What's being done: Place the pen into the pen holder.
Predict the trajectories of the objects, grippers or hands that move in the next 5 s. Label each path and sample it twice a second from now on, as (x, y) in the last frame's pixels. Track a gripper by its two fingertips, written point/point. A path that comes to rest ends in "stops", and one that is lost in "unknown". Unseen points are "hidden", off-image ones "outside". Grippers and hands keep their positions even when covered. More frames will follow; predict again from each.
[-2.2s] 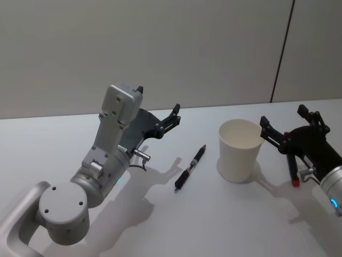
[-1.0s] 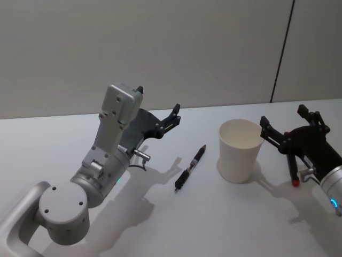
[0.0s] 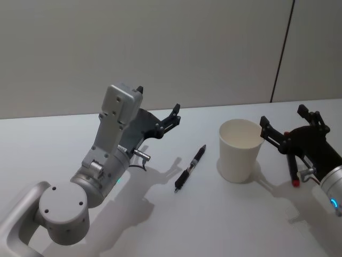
robot's right gripper: (263, 119)/(299, 107) (277, 115)/(314, 105) (317, 113)/outside (316, 124)/outside (304, 123)/(339, 127) (284, 121)/(318, 123) (268, 126)/(301, 125) (264, 135)/(296, 132) (267, 140)/(300, 138) (272, 141)/(298, 139) (274, 141)/(297, 140)

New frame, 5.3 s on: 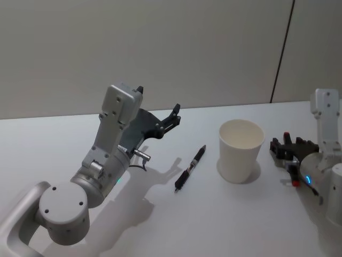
black marker with red ends: (291, 159) (291, 159) (291, 159) (292, 159) (292, 159) (292, 154) (285, 129) (277, 94) (266, 61) (246, 37) (222, 36)
robot's right gripper: (275, 141)/(296, 140) (276, 142)/(294, 141) (278, 142)/(292, 141) (280, 142)/(291, 141) (281, 142)/(290, 141) (282, 140)/(289, 140) (275, 112)/(282, 111) (266, 75)/(273, 74) (256, 38)/(264, 36) (234, 6)/(243, 3) outside

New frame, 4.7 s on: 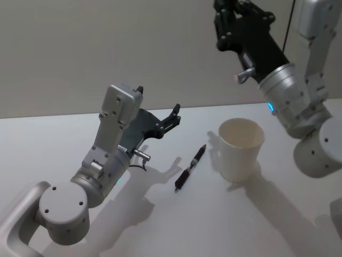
black marker with red ends: (237, 29) (217, 43) (234, 50) (249, 58) (252, 71) (248, 82) (242, 90) (236, 97) (230, 102) (228, 104) (228, 114)
white cup: (240, 150) (240, 150) (240, 150) (240, 150) (240, 150) (240, 150) (240, 150) (239, 150) (235, 148) (232, 147) (231, 146)
robot's right gripper: outside (192, 7)/(202, 2) (215, 14)/(225, 9) (236, 25)/(245, 21) (237, 42)/(246, 38) (239, 54)/(248, 50) (231, 64)/(239, 61) (220, 71)/(228, 68) (214, 76)/(221, 73) (212, 78)/(220, 75) (211, 79)/(219, 75)

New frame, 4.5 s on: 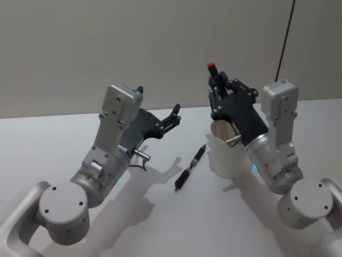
black marker with red ends: (228, 104) (228, 114) (227, 123) (229, 128) stops
robot's left gripper: (142, 90)/(176, 108) (142, 90)/(176, 108) (142, 90)/(176, 108) (142, 90)/(176, 108) (142, 90)/(176, 108) (142, 90)/(176, 108) (142, 90)/(176, 108) (142, 90)/(176, 108) (144, 96)/(177, 114) (141, 114)/(173, 133) (149, 134)/(182, 153)
robot's right gripper: (212, 78)/(220, 75) (211, 79)/(219, 75) (203, 81)/(226, 71) (199, 79)/(235, 62) (237, 38)/(278, 18) (280, 2)/outside outside (287, 14)/outside (308, 37)/outside (329, 62)/outside (338, 73)/outside

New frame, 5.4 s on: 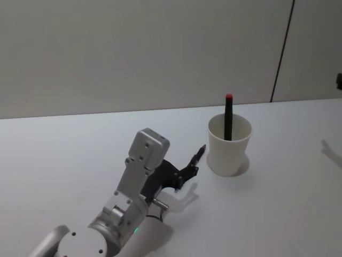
robot's left gripper: (160, 140)/(194, 159) (172, 147)/(205, 167) (181, 151)/(212, 173) (179, 158)/(209, 180) (171, 166)/(203, 185) (169, 168)/(201, 185) (173, 169)/(205, 186) (173, 170)/(205, 185) (171, 171)/(203, 185) (173, 171)/(204, 188) (178, 174)/(202, 188)

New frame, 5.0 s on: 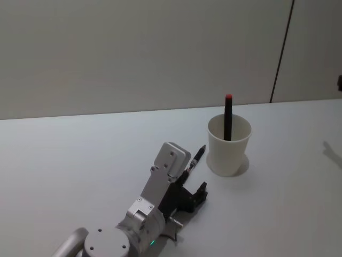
black ballpoint pen: (190, 168) (193, 168) (198, 169) (198, 169) (198, 169) (195, 164) (180, 131) (165, 98) (170, 82) (179, 71) (192, 61)
robot's left gripper: (178, 174)/(202, 188) (185, 179)/(194, 184) (186, 180)/(192, 183) (186, 180)/(192, 183) (186, 180)/(192, 183) (183, 175)/(189, 179) (170, 146)/(176, 150) (152, 110)/(160, 113) (145, 96)/(153, 100) (157, 92)/(164, 95) (180, 78)/(188, 82)
robot's right gripper: (341, 78)/outside (341, 78)/outside (341, 78)/outside (341, 78)/outside (341, 78)/outside (341, 78)/outside (341, 78)/outside (341, 78)/outside (341, 77)/outside (318, 65)/outside (289, 39)/(317, 43)

